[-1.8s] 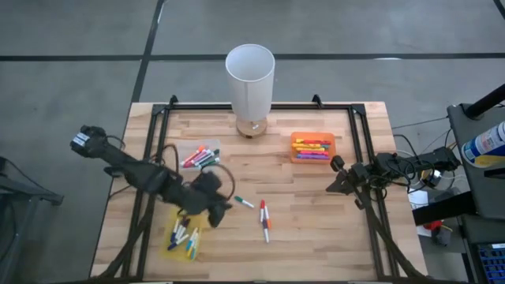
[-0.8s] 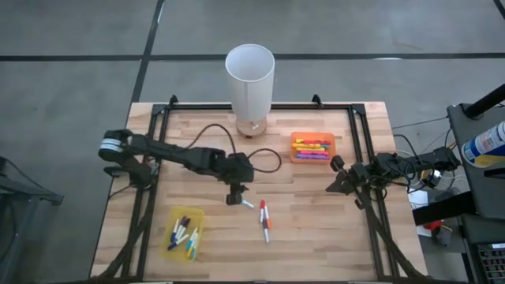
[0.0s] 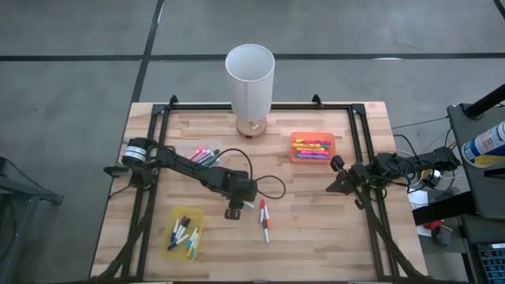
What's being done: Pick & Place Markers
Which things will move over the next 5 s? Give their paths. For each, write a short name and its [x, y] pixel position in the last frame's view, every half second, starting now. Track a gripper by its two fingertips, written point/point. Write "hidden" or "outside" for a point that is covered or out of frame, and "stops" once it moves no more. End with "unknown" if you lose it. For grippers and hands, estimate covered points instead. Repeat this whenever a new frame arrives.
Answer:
green-capped marker: [244, 202] hidden [236, 196] [207, 201] [192, 220] [187, 229] [188, 231] hidden hidden [189, 231] [189, 231]
robot's left gripper: [244, 198]/[243, 205] [243, 200]/[243, 201] [236, 197]/[236, 199] [206, 203]/[207, 203] [184, 230]/[185, 231] [182, 226]/[184, 228] [184, 226]/[187, 228] [207, 231]/[209, 233] [249, 212]/[251, 214] [263, 192]/[267, 194] [269, 207]/[275, 209]

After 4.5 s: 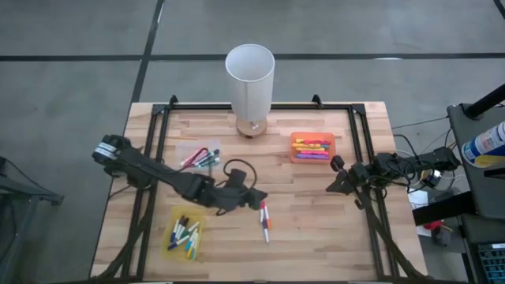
red-capped marker: [262, 211] [262, 211] [262, 211] hidden hidden hidden hidden hidden hidden hidden [184, 234]
robot's left gripper: [263, 192]/[267, 194] [269, 207]/[275, 209] [257, 202]/[263, 205] [258, 209]/[264, 212] [256, 210]/[262, 214] [257, 211]/[263, 214] [254, 213]/[260, 216] [252, 215]/[253, 216] [231, 213]/[232, 214] [188, 227]/[188, 228] [181, 236]/[181, 237]

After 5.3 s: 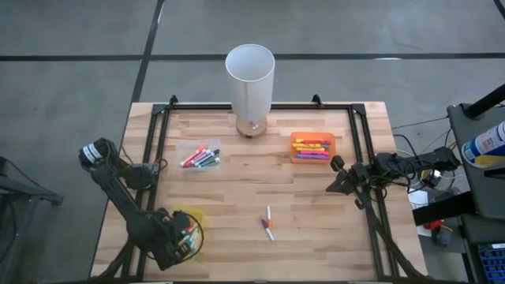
robot's left gripper: [180, 234]/[181, 235] [182, 233]/[186, 239] [208, 232]/[210, 240] [258, 210]/[259, 220] [269, 198]/[269, 207] [266, 210]/[267, 218] [261, 222]/[258, 230] [265, 224]/[261, 231] [266, 228]/[262, 235] [257, 232]/[254, 239] [255, 233]/[254, 236]

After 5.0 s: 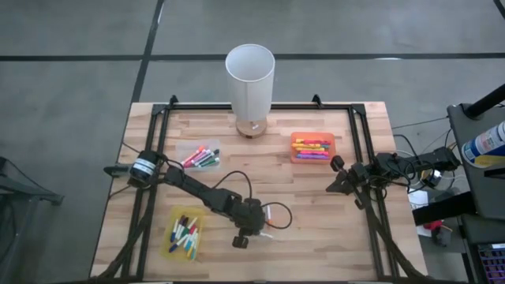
purple-capped marker: [261, 234] hidden hidden [208, 215] [190, 226] stops
robot's left gripper: [255, 233]/[254, 236] [249, 228]/[249, 230] [230, 216]/[230, 217] [200, 216]/[201, 217] [180, 235]/[182, 236] [178, 236]/[183, 238] [203, 219]/[210, 219] [244, 200]/[250, 199] [272, 205]/[278, 205] [265, 209]/[272, 211] [263, 212]/[270, 214]

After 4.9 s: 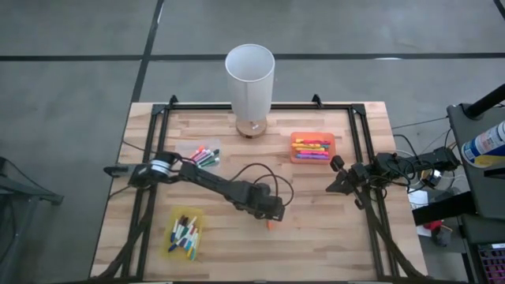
orange-capped marker: [269, 217] [264, 216] [258, 215] [246, 212] [227, 215] [203, 220] [189, 223] stops
robot's left gripper: [264, 212]/[270, 214] [256, 213]/[261, 216] [253, 214]/[256, 216] [248, 212]/[248, 213] [226, 204]/[226, 205] [188, 215]/[188, 216] [186, 224]/[187, 225] [183, 222]/[186, 226] [208, 217]/[208, 217] [253, 182]/[253, 182] [248, 164]/[248, 164]

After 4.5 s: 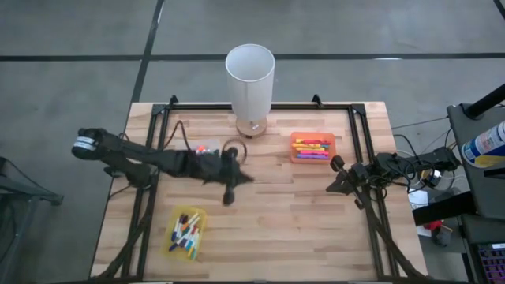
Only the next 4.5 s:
robot's left gripper: [253, 182]/[253, 182] [248, 164]/[248, 164] [218, 167]/[218, 167] [203, 168]/[203, 168] stops

